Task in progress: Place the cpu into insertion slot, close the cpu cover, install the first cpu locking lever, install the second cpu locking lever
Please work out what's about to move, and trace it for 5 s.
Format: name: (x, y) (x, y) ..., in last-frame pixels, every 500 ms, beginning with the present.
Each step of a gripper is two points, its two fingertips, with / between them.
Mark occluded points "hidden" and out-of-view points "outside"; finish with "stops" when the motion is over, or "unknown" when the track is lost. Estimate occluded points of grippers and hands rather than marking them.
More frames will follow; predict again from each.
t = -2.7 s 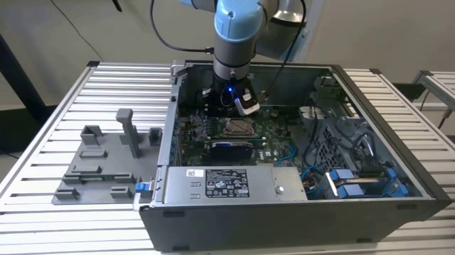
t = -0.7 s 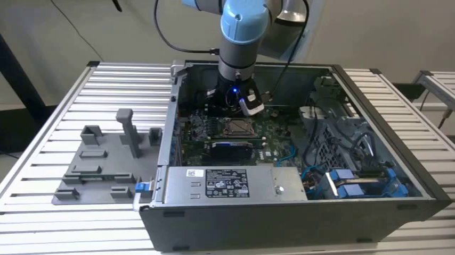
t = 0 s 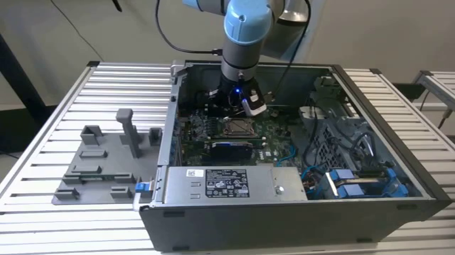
gripper: (230, 115)/(230, 115) (233, 116)/(232, 116) (235, 116)/(235, 116) (237, 116)/(237, 116) (239, 116)/(239, 116) stops

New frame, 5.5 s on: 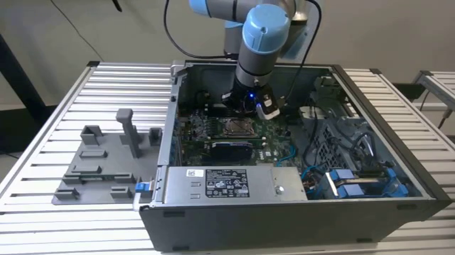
gripper: (241, 117)/(241, 117) (241, 116)/(241, 116) (241, 114)/(241, 114) (239, 110)/(239, 110) (233, 108)/(233, 108) (228, 108)/(228, 108) (225, 109)/(225, 109) (225, 112)/(225, 112) stops

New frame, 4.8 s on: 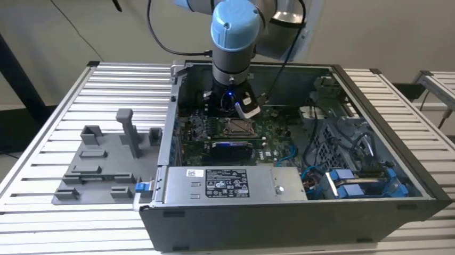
gripper: (226, 115)/(226, 115) (227, 115)/(226, 115) (227, 115)/(227, 115) (229, 115)/(228, 115) (230, 115)/(230, 115) (231, 116)/(231, 116) (233, 116)/(233, 116) (235, 116)/(235, 116) (236, 117)/(236, 117) stops

